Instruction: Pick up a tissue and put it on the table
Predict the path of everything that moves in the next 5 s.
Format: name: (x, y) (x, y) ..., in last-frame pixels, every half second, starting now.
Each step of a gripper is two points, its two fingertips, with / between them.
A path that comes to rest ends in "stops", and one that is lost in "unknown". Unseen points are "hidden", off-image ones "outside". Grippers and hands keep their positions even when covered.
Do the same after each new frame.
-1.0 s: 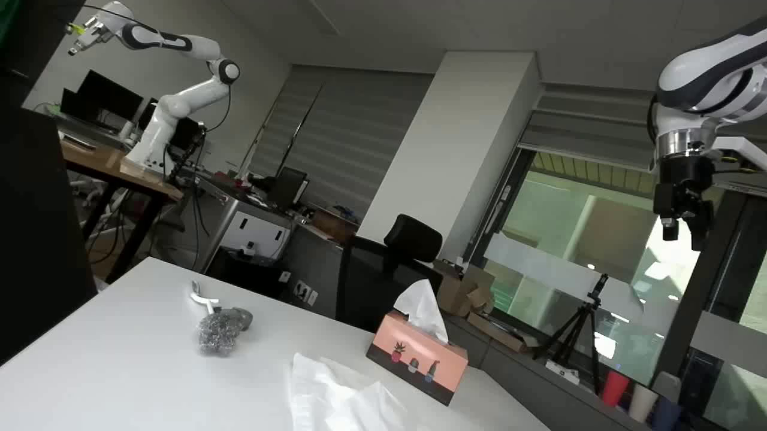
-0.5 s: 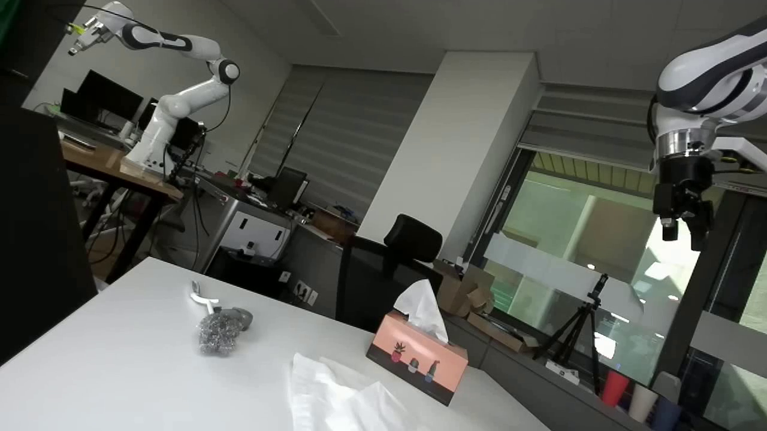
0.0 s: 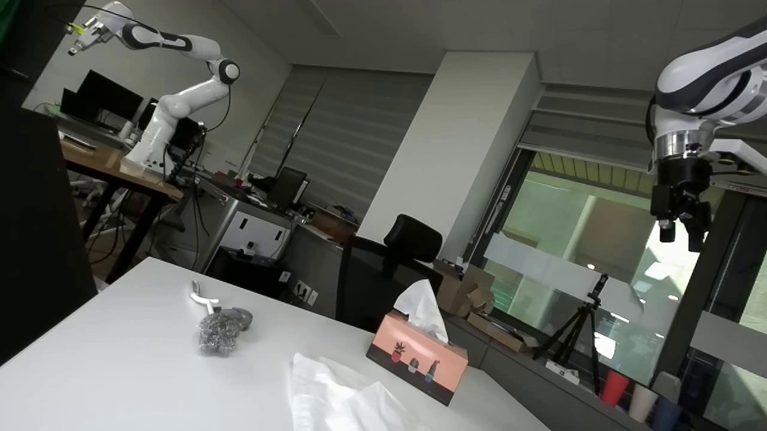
gripper: (692, 251)/(668, 242) (635, 274)/(605, 267) (569, 310)/(532, 302) (513, 305)/(479, 293) (512, 302)/(478, 290) (511, 302)/(478, 290) (481, 296)/(452, 280) (453, 288)/(426, 272) (452, 290)/(426, 276) (454, 298)/(433, 290) (445, 295)/(439, 293)

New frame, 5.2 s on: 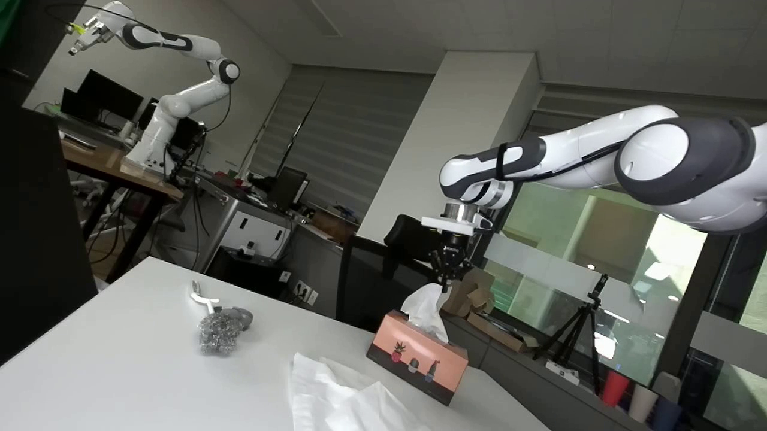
white tissue: (427, 311) (437, 305) (441, 283) (434, 269) (431, 296) (453, 325) (493, 350) (464, 370) (441, 382) (442, 385) (429, 393)
gripper: (443, 292)/(443, 292) (449, 279)/(449, 279) (459, 241)/(459, 241) (460, 221)/(460, 221) (451, 245)/(451, 245) (482, 276)/(481, 276) (513, 286)/(512, 286) (485, 320)/(484, 320) (473, 324)/(472, 324) (473, 324)/(472, 324) (453, 337)/(453, 337)

